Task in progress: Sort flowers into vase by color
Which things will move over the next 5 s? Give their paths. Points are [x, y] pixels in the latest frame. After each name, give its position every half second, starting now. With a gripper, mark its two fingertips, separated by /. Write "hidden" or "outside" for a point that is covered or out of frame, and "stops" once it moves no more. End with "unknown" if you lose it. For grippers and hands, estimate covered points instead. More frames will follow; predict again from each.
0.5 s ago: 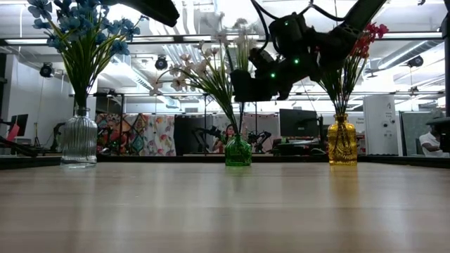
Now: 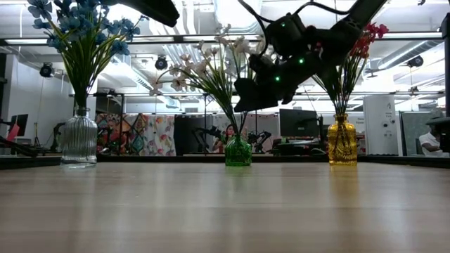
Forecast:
white flower stem: [245, 73] [250, 74] [255, 74] stops
robot's left gripper: [174, 24]/[176, 19] [174, 24]/[176, 19] [161, 12]/outside outside outside outside outside outside outside stops
robot's right gripper: [234, 111]/[245, 110] [242, 109]/[255, 108] [249, 99]/[260, 100] [285, 47]/[280, 55] [390, 46]/[353, 56] [408, 42]/[361, 55] outside/[372, 28] outside/[374, 24] outside/[374, 23] outside outside

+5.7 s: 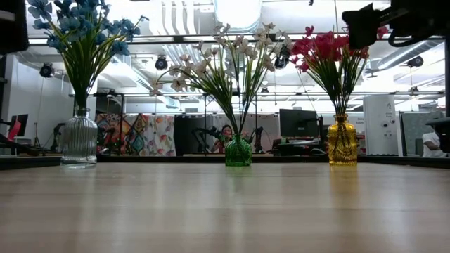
robot's right gripper: outside/[344, 16] [376, 7]/[342, 27] [406, 35]/[365, 48] [390, 57]/[355, 72] [389, 58]/[355, 75] stops

